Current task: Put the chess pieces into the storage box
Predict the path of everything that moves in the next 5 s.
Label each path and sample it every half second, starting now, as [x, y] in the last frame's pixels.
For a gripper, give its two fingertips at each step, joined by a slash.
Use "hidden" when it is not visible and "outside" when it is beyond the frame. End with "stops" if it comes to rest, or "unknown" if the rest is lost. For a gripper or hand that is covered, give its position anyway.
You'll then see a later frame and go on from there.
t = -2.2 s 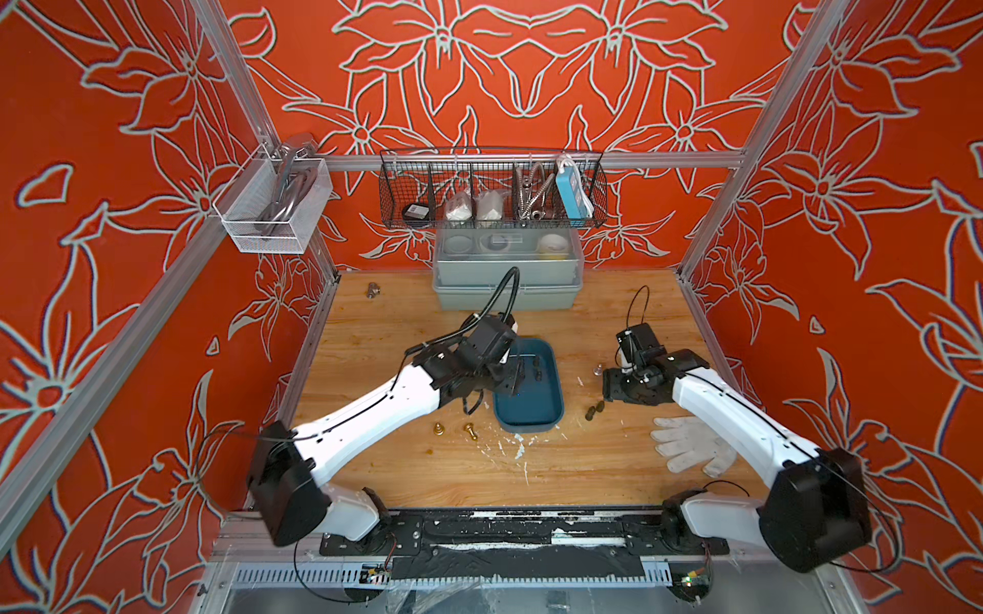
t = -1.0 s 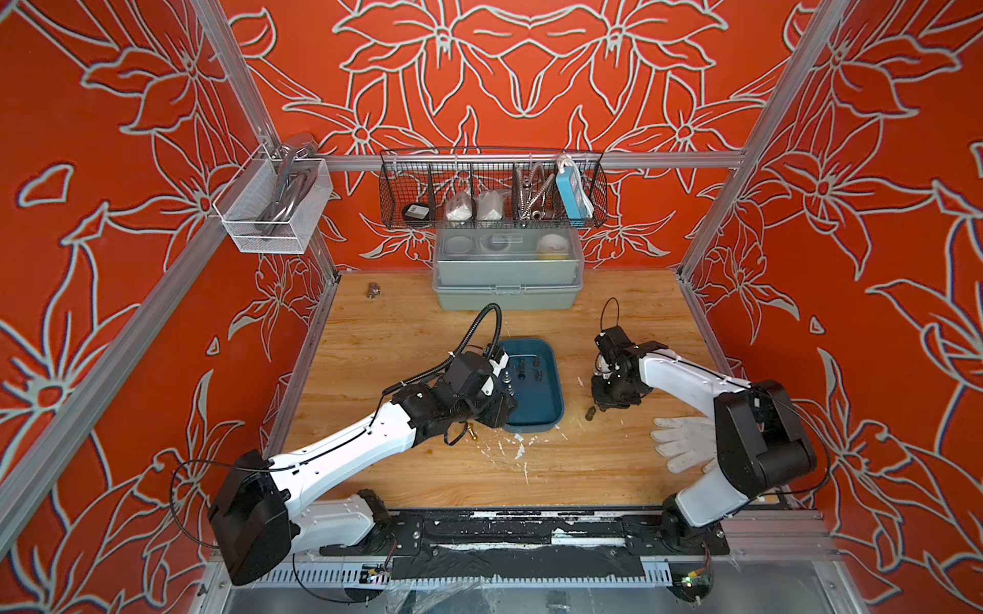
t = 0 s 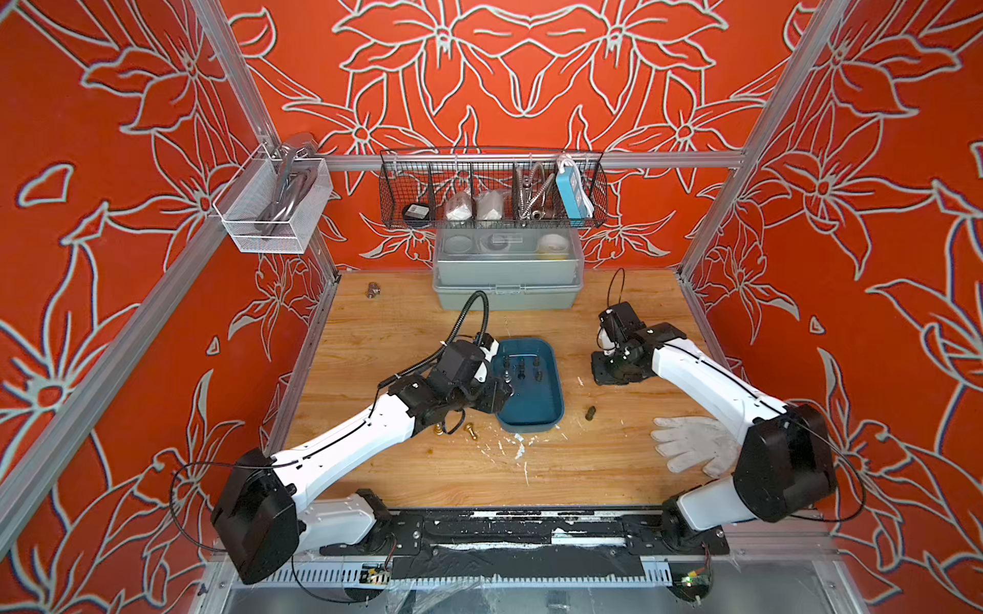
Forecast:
left gripper: [502, 408]/[510, 393] [480, 408]/[487, 391] [473, 412]/[479, 395] [471, 414]/[477, 398] [470, 414]/[476, 398] [474, 409]/[480, 392] [504, 405]/[513, 389] [533, 412]/[544, 397] stops
right gripper: [599, 382]/[596, 375] [558, 377]/[553, 368] [527, 386]/[522, 378] [520, 387]/[516, 379] [519, 388]/[513, 378] [522, 387]/[515, 374] [563, 376]/[556, 366] [603, 367]/[593, 362] stops

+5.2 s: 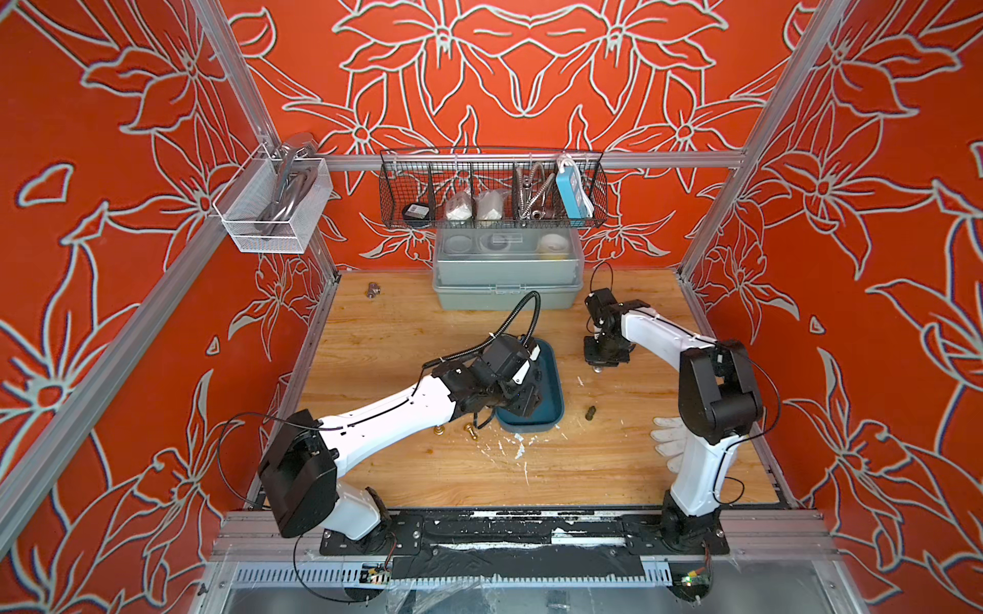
silver chess piece: [597, 368] [577, 375] [557, 382] [541, 387] [541, 387] [541, 387] hidden hidden hidden hidden hidden
left gripper: [527, 411]/[538, 398] [509, 411]/[519, 397] [492, 411]/[500, 396] [476, 412]/[483, 397] [466, 416]/[474, 402] [442, 423]/[452, 415] [430, 429]/[444, 424] stops
right gripper: [601, 367]/[593, 364] [580, 374]/[572, 371] [559, 381]/[551, 378] [543, 387]/[534, 384] [545, 387]/[532, 385] [539, 386]/[529, 376] [532, 404]/[523, 389] [529, 415]/[519, 401] stops

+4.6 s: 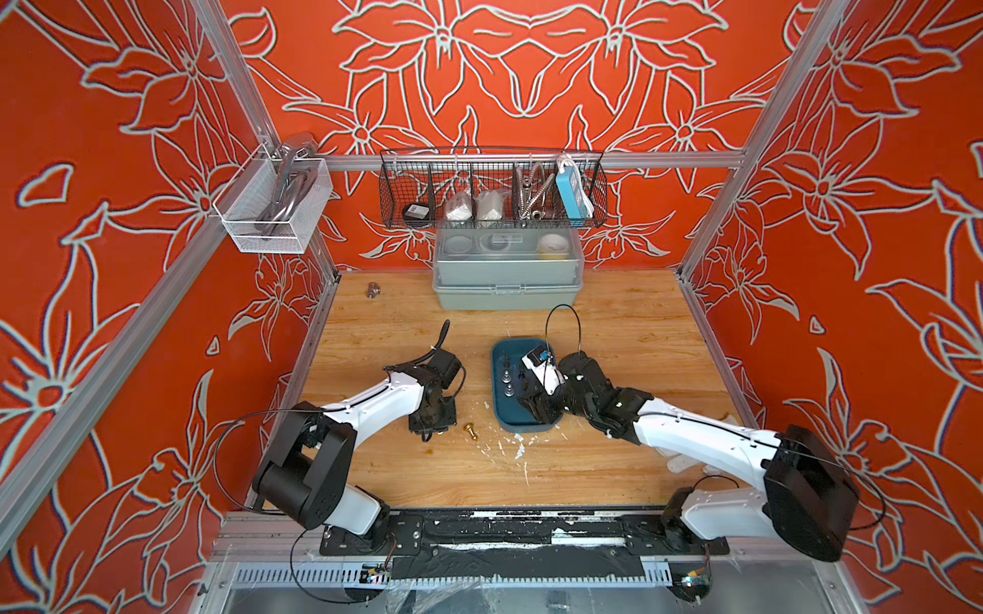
short gold chess piece: [439, 428] [439, 428] [439, 428] [439, 428] [439, 428] hidden hidden hidden hidden hidden [511, 408]
left gripper: [433, 431]/[447, 428] [435, 431]/[445, 428] [435, 431]/[445, 428] [436, 430]/[444, 428] [436, 430]/[444, 428] [438, 428]/[446, 426] [473, 400]/[481, 398] [511, 399]/[518, 396] [509, 407]/[516, 406] stops
right gripper: [528, 413]/[519, 399] [527, 413]/[518, 399] [527, 413]/[518, 399] [526, 413]/[516, 400] [524, 413]/[515, 401] [527, 413]/[518, 400] [549, 410]/[538, 392] [564, 410]/[555, 391] [565, 409]/[556, 389] stops

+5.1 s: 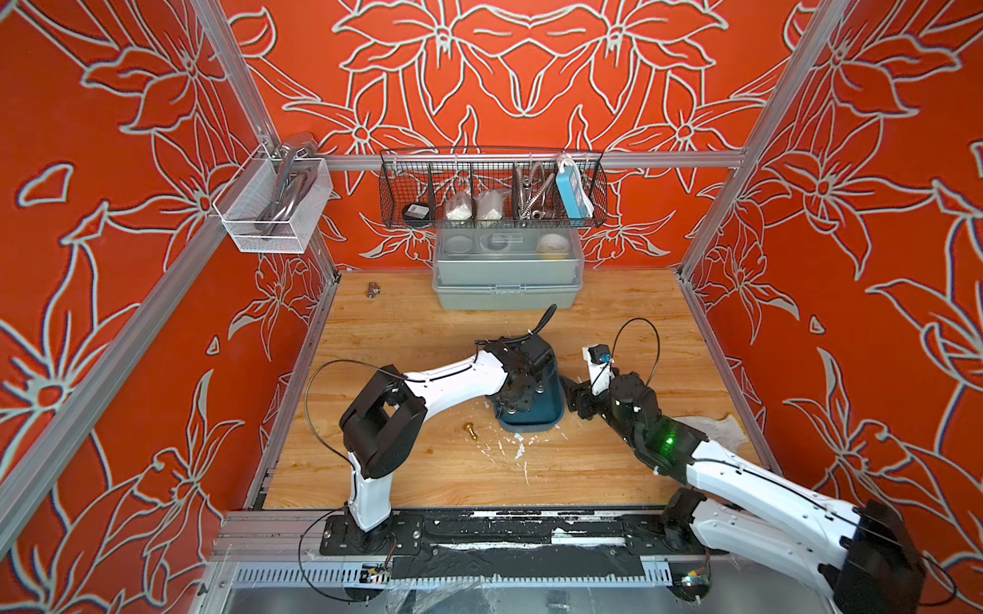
black chess piece: [590, 413] [590, 413] [590, 413] [590, 413] hidden hidden hidden hidden hidden hidden [527, 396]
left gripper: [505, 408]/[521, 408] [506, 414]/[521, 408] [504, 430]/[518, 416] [504, 435]/[516, 418] [504, 433]/[515, 416] [491, 417]/[499, 400] [486, 419]/[493, 402] [482, 420]/[490, 402] [482, 421]/[490, 402] [479, 421]/[487, 402] [463, 433]/[470, 419]
right gripper: [570, 404]/[561, 382] [583, 403]/[575, 385] [589, 413]/[581, 403] [591, 416]/[585, 410] [591, 406]/[586, 399] [574, 394]/[570, 386] [540, 400]/[534, 394] [528, 401]/[521, 394] [525, 402]/[519, 396] [527, 402]/[516, 395] [527, 395]/[515, 383]

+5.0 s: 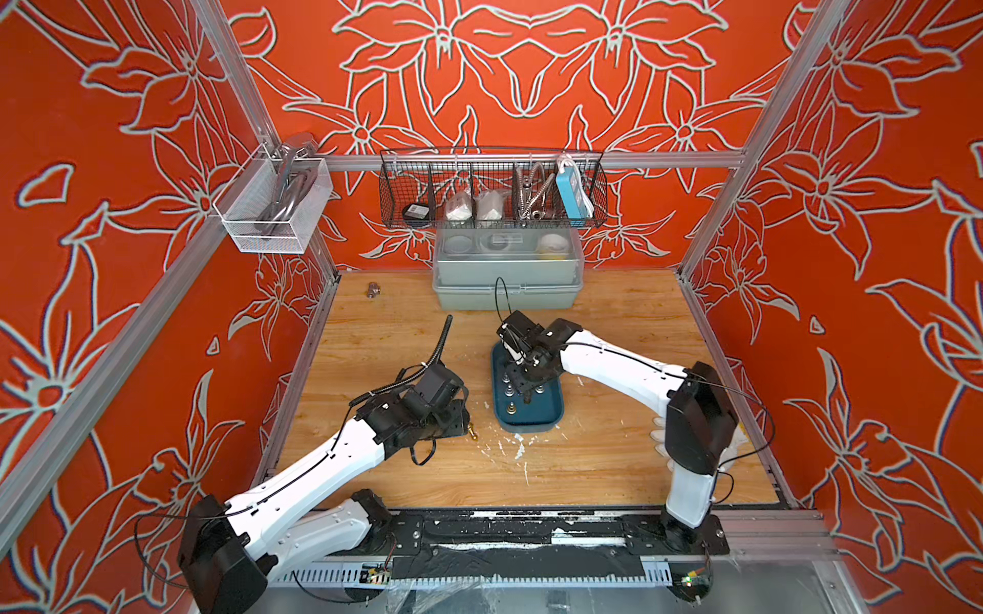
left gripper: [462, 434]/[468, 421] [470, 437]/[479, 425] [477, 441]/[489, 429] [478, 442]/[492, 432] [476, 443]/[488, 434] [473, 445]/[484, 437] [475, 445]/[486, 437] [477, 445]/[486, 438] [466, 441]/[475, 435] [430, 413]/[440, 412] [434, 416]/[442, 415]
right gripper: [527, 394]/[515, 382] [532, 393]/[521, 377] [538, 395]/[529, 376] [541, 396]/[531, 376] [541, 396]/[531, 376] [541, 396]/[531, 376] [540, 396]/[531, 376] [539, 396]/[528, 376] [539, 396]/[529, 376] [541, 399]/[532, 379] [545, 400]/[536, 380]

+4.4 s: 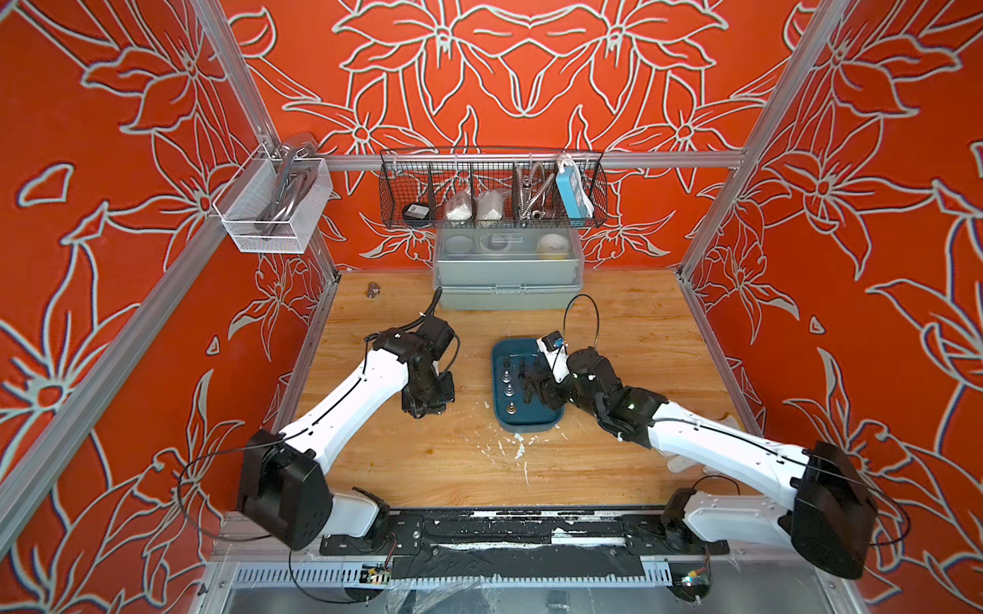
left gripper: [430, 413]/[439, 411] [433, 415]/[442, 415] [436, 418]/[444, 418] [436, 412]/[449, 412] [436, 407]/[455, 407] [427, 416]/[447, 413] [431, 417]/[448, 414] [434, 418]/[448, 415] [436, 418]/[445, 416] [442, 410]/[452, 409] [478, 388]/[487, 387]
right gripper: [541, 399]/[531, 379] [545, 400]/[535, 380] [548, 401]/[539, 381] [548, 401]/[538, 381] [547, 401]/[538, 381] [534, 402]/[524, 384] [533, 404]/[522, 386] [533, 405]/[522, 387] [533, 405]/[522, 387] [542, 400]/[531, 381] [573, 388]/[564, 367]

